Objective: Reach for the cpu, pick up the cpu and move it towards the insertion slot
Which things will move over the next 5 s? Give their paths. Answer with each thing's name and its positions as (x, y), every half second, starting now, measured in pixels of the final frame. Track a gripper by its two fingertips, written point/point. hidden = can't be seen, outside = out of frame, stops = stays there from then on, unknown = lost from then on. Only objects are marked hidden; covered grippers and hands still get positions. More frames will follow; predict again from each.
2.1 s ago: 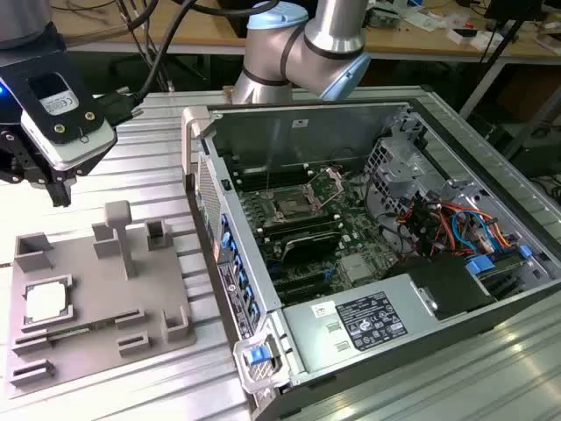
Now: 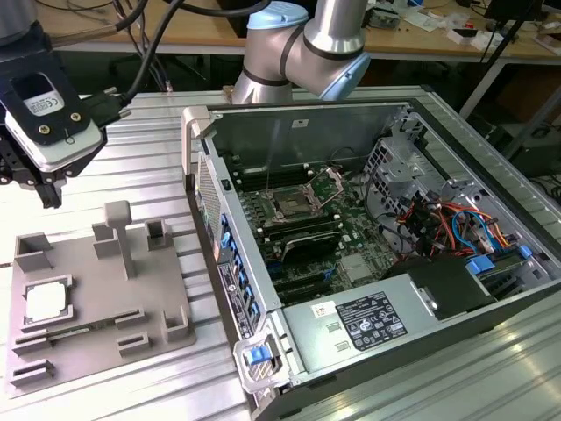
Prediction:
gripper: (58, 207)/(58, 207) (57, 207)/(56, 207) (54, 208)/(53, 208) (51, 208)/(50, 208) (49, 209)/(48, 209) (45, 210)/(44, 210) (41, 210)/(41, 210) (39, 211)/(38, 211) (35, 211)/(34, 211) (31, 212)/(30, 212) (29, 212)/(28, 212)

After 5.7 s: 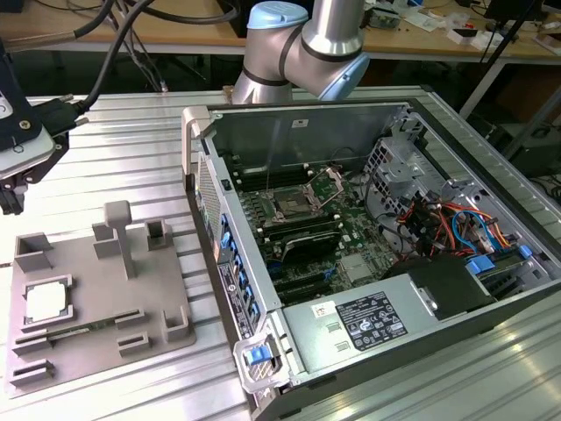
gripper: (21, 214)/(21, 214) (17, 214)/(16, 214) (13, 215)/(12, 215) (1, 217)/(1, 217) (0, 217)/outside (0, 217)/outside (0, 217)/outside (12, 215)/outside (27, 212)/outside (34, 209)/outside (34, 209)/outside

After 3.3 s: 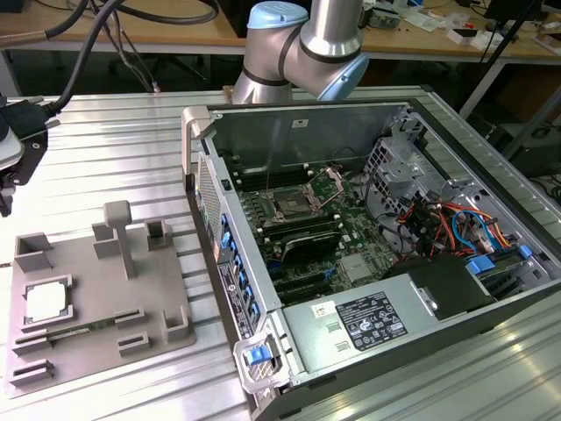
gripper: (7, 216)/outside (22, 213)/outside (33, 209)/outside (34, 209)/outside (34, 209)/outside (35, 211)/outside (37, 214)/outside (38, 216)/outside (39, 217)/outside (40, 220)/outside (42, 223)/outside

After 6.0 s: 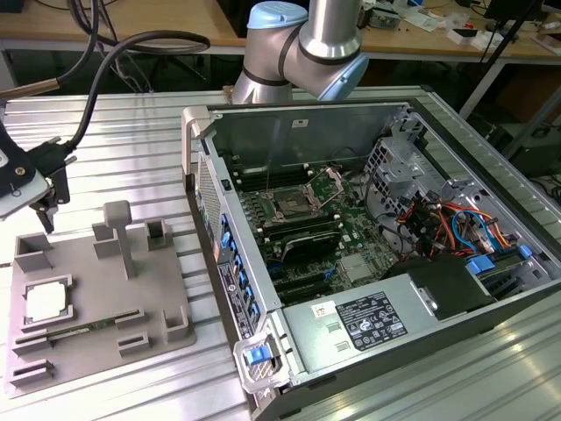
gripper: (50, 231)/outside (56, 233)/outside (57, 236)/outside (58, 239)/outside (59, 242)/outside (60, 243)/outside (60, 243)/outside (60, 243)/outside (60, 244)/outside (61, 246)/outside (63, 251)/(2, 267)

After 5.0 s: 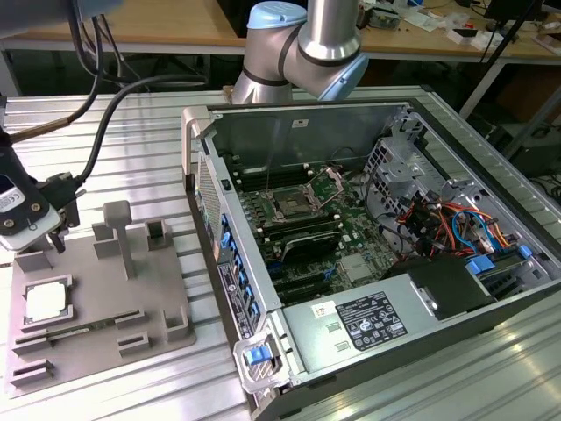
gripper: (63, 251)/(2, 267) (65, 254)/(4, 268) (65, 254)/(4, 268) (65, 254)/(4, 268) (65, 254)/(4, 268) (65, 254)/(4, 269) (66, 256)/(6, 271) (68, 263)/(9, 277) (70, 269)/(12, 284) (71, 273)/(14, 288) (73, 277)/(16, 291)

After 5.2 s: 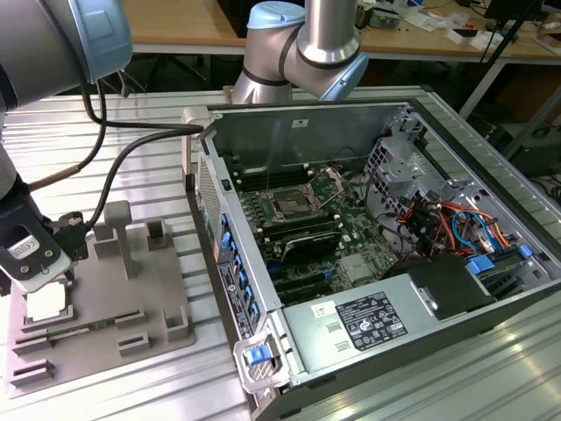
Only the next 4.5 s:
gripper: (73, 278)/(17, 293) (74, 281)/(19, 295) (75, 282)/(19, 296) (75, 282)/(19, 296) (75, 282)/(19, 296) (75, 282)/(20, 296) (76, 285)/(21, 299) (77, 288)/(23, 302) stops

